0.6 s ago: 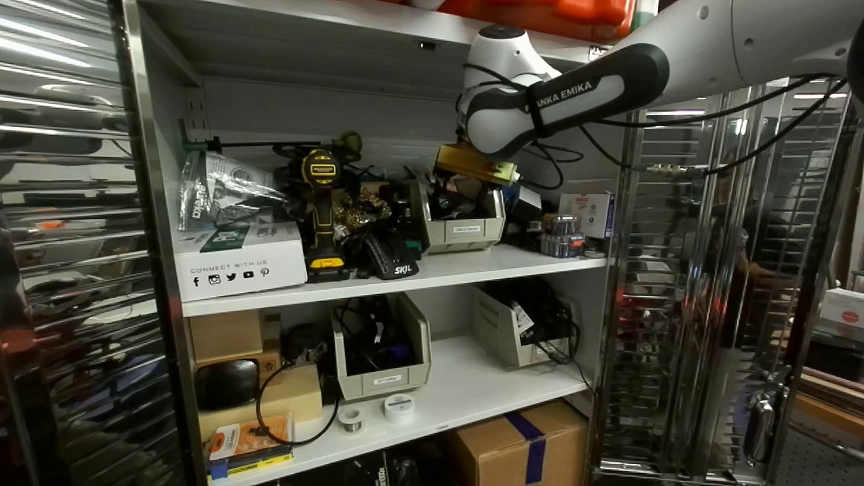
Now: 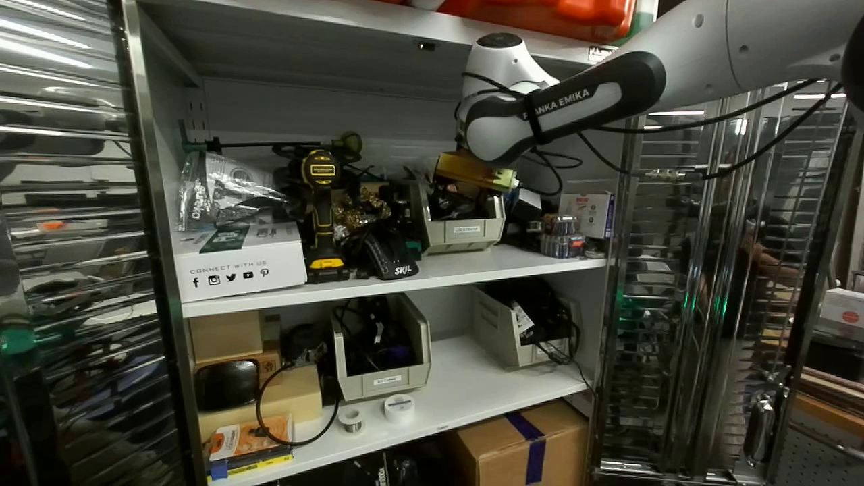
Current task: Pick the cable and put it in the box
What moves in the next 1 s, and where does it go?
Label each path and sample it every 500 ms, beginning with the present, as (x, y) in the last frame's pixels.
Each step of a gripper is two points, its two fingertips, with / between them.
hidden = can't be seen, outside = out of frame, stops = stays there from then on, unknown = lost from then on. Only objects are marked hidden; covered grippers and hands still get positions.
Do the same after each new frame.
gripper: (483, 206)/(446, 198) (483, 214)/(445, 206) (504, 248)/(463, 242)

